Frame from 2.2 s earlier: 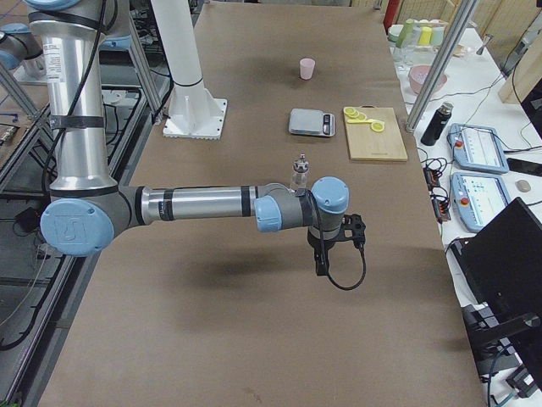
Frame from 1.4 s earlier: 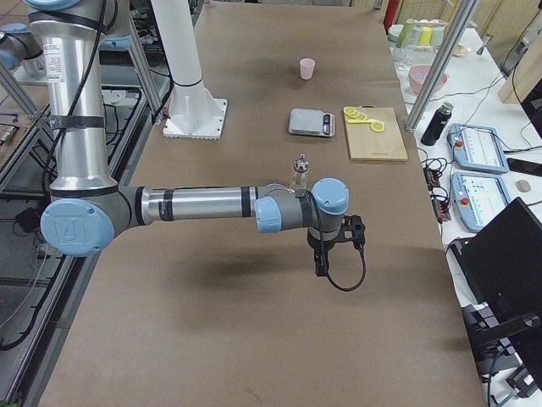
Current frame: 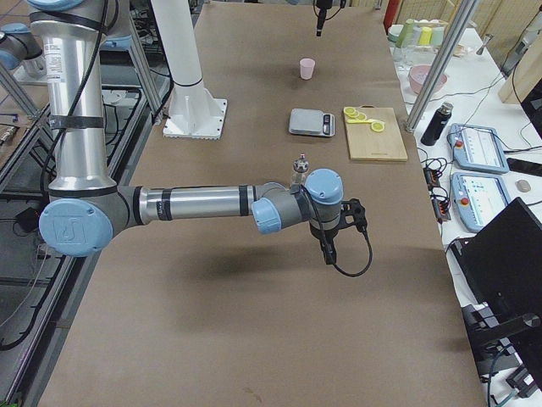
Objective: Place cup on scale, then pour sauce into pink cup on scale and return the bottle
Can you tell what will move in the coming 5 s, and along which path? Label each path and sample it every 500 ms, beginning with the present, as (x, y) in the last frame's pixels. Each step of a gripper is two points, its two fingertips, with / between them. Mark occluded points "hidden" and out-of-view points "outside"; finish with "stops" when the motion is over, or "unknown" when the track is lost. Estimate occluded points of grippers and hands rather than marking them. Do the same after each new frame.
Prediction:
pink cup: (307, 69) (307, 69) (307, 69) (307, 69) (307, 69) (307, 69) (307, 69) (308, 71) (310, 75) (311, 82) (310, 94)
robot's left gripper: (318, 35)/(315, 43) (318, 45)/(315, 53) (314, 54)/(310, 61) (312, 59)/(308, 65) (308, 63)/(305, 68) (307, 65)/(304, 69) (305, 68)/(305, 69) (307, 68)/(307, 68) (311, 70)/(311, 70) (305, 81)/(305, 81) (302, 93)/(302, 93)
robot's right gripper: (321, 232)/(329, 259) (322, 214)/(332, 239) (321, 209)/(331, 234) (320, 209)/(331, 233) (320, 209)/(330, 234) (320, 209)/(330, 234) (320, 210)/(330, 234) (319, 211)/(330, 235) (319, 213)/(329, 237) (318, 213)/(328, 237) (320, 207)/(332, 230)

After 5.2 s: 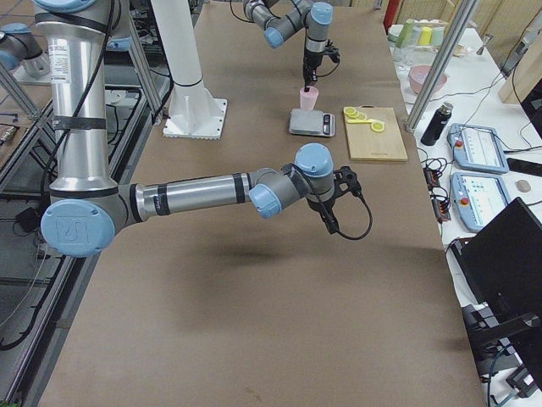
pink cup: (309, 98) (311, 106) (309, 109) (307, 111) stops
robot's left gripper: (304, 97)/(304, 97) (306, 105)/(306, 105) (302, 110)/(303, 111) (302, 110)/(303, 111) (306, 92)/(310, 101) (313, 64)/(314, 72) (323, 41)/(321, 49) stops
robot's right gripper: (319, 206)/(331, 230) (318, 205)/(330, 229) (317, 206)/(329, 229) (315, 207)/(327, 230) (311, 207)/(323, 230) (299, 210)/(312, 233) (294, 195)/(309, 217) (287, 197)/(303, 216) (288, 191)/(306, 209) (291, 168)/(309, 185) (288, 164)/(305, 180)

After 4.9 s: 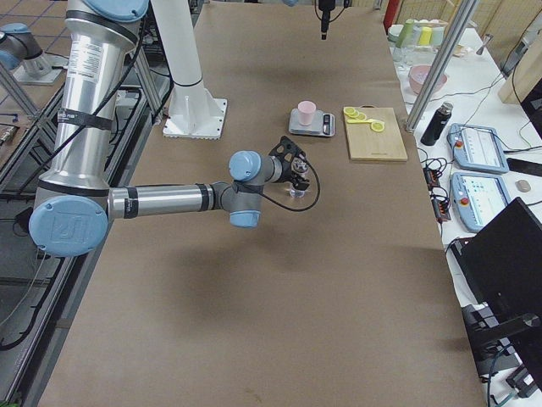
robot's right gripper: (290, 166)/(307, 182) (278, 160)/(296, 176) (276, 164)/(293, 179) (276, 169)/(293, 183) (275, 173)/(291, 186) (274, 172)/(290, 185) (277, 171)/(293, 184) (277, 173)/(293, 186) (279, 172)/(295, 185) (281, 173)/(297, 186) (286, 174)/(301, 186)

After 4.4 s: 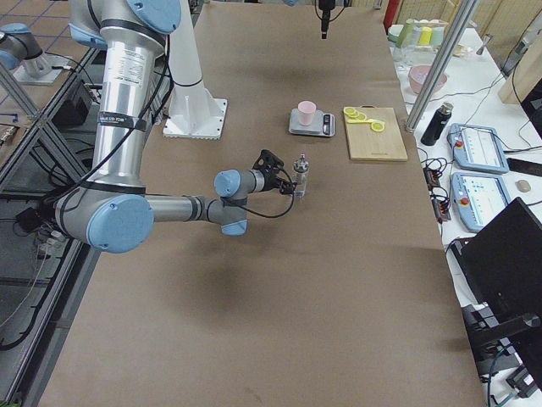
robot's right gripper: (280, 172)/(296, 185) (285, 174)/(300, 187) (286, 175)/(302, 188) (288, 176)/(303, 188) (289, 176)/(304, 188) (292, 174)/(307, 186) (295, 174)/(310, 187) stops

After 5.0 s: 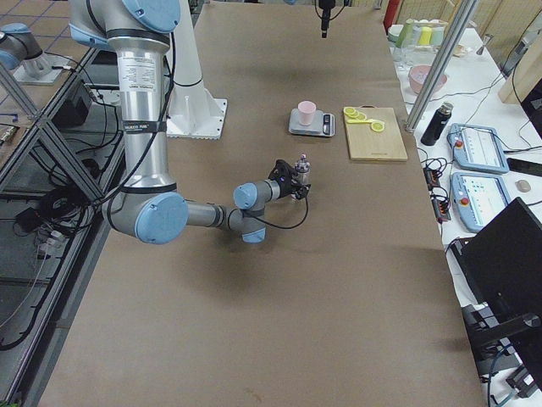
clear glass sauce bottle: (301, 178) (302, 174) (304, 169) (306, 163) (308, 153) (311, 142) (315, 129) (317, 121) (317, 118) stops
robot's left gripper: (323, 35)/(321, 44) (323, 35)/(321, 44) (323, 35)/(321, 44) (323, 35)/(321, 44) (323, 35)/(321, 43) (323, 34)/(321, 43) (322, 34)/(319, 42) (321, 30)/(317, 39) (320, 25)/(314, 33) (318, 23)/(311, 30) (318, 20)/(310, 27)
robot's right gripper: (298, 177)/(310, 186) (299, 175)/(310, 184) (301, 173)/(311, 182) (304, 166)/(314, 175) (308, 157)/(318, 165) (309, 145)/(320, 152) (314, 136)/(324, 141) (316, 129)/(325, 133) (316, 131)/(326, 132) (314, 127)/(323, 124) (313, 126)/(322, 122)

